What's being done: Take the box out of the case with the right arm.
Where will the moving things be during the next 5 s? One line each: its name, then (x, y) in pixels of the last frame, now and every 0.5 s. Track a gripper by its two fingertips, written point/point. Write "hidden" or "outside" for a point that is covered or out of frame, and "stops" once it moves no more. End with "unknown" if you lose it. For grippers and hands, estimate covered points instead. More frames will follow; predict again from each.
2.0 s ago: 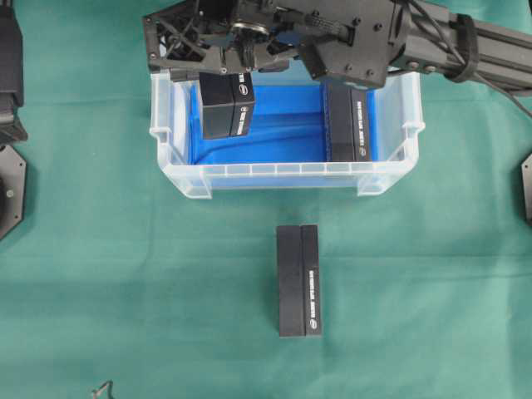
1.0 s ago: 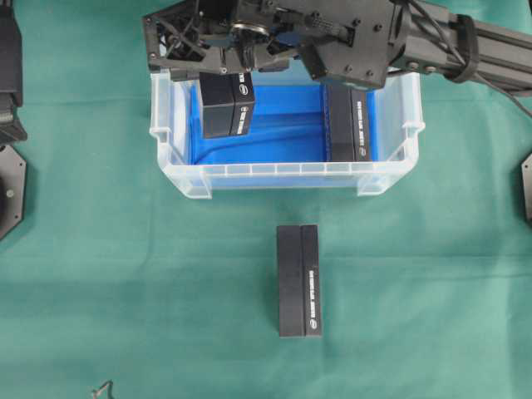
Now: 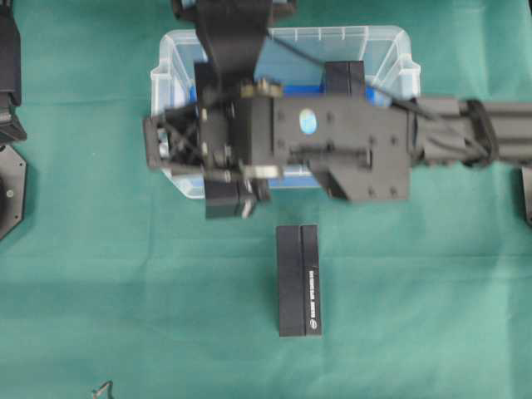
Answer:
black box: (224, 141) (232, 201) (238, 236) (236, 256) (230, 271) (231, 274) (229, 277) stops
robot's right gripper: (196, 135)/(251, 137) (207, 233)/(263, 234) (211, 237)/(268, 238) (211, 258)/(264, 260) (206, 270)/(251, 272) (211, 271)/(254, 274) (209, 272)/(255, 275) (200, 272)/(258, 276) (206, 252)/(271, 255) (245, 249)/(312, 250) (355, 246)/(424, 251)

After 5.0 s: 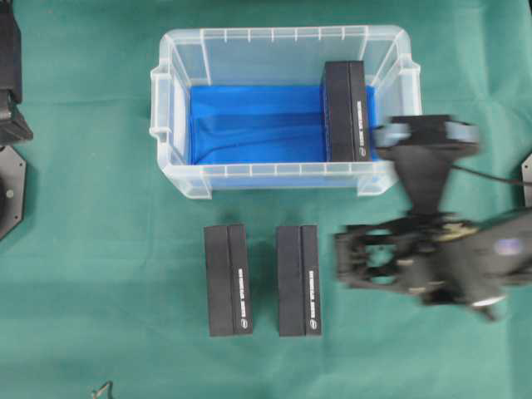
robot's right gripper: (357, 247)/(426, 251) (454, 243)/(522, 248) (452, 162)/(519, 161) (460, 93)/(526, 91) (446, 93)/(511, 92) (369, 88)/(433, 86) (319, 91)/(382, 89) stops

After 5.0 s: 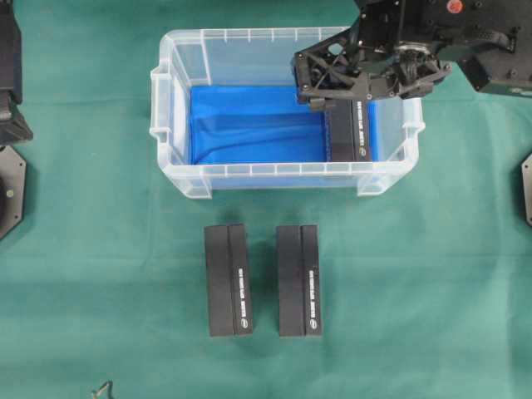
black box: (346, 111) (346, 111) (346, 111) (346, 111) (346, 111) (346, 111) (348, 109) (352, 103) (356, 97) (361, 89) (366, 80)
robot's right gripper: (321, 92)/(384, 89) (323, 92)/(386, 90) (326, 95)/(388, 92) (325, 101)/(384, 100) (318, 111)/(374, 110) (320, 123)/(375, 122) (327, 122)/(366, 123) (327, 121)/(366, 122) (328, 108)/(369, 110) (341, 77)/(387, 79) (347, 56)/(398, 58)

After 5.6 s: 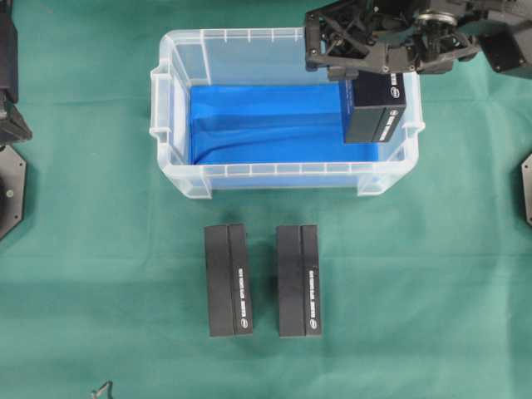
black box: (372, 69) (372, 67) (372, 66) (372, 65) (372, 65) (374, 70) (379, 87) (385, 132) (391, 199) (396, 246) (382, 259)
robot's right gripper: (348, 55)/(399, 57) (348, 53)/(399, 55) (349, 51)/(400, 53) (349, 51)/(400, 53) (349, 52)/(400, 53) (353, 55)/(405, 56) (353, 73)/(405, 72) (356, 124)/(409, 123) (369, 196)/(423, 196) (383, 244)/(437, 245) (367, 255)/(416, 258)

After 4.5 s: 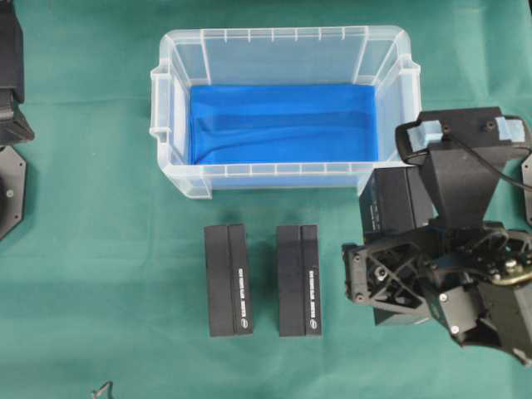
black box: (396, 246) (382, 258) (379, 274) (374, 278) (372, 285) stops
robot's right gripper: (383, 244)/(438, 246) (368, 255)/(417, 258) (367, 269)/(409, 273) (361, 273)/(401, 277) (355, 271)/(411, 276) (354, 270)/(414, 277) (375, 254)/(445, 261) (395, 242)/(466, 249) (475, 224)/outside (495, 211)/outside (505, 123)/outside

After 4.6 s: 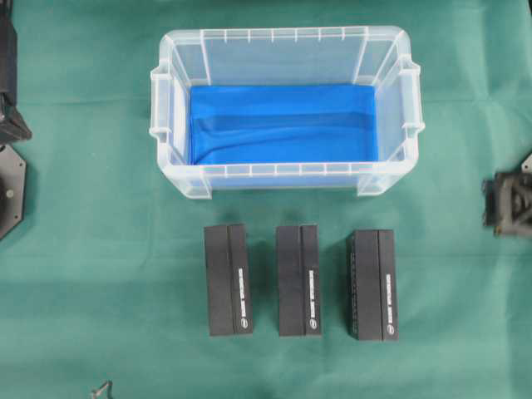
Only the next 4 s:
robot's right gripper: (498, 193)/outside (503, 108)/outside (501, 70)/outside (496, 69)/outside (492, 70)/outside (491, 71)/outside (491, 71)/outside (481, 72)/outside unknown

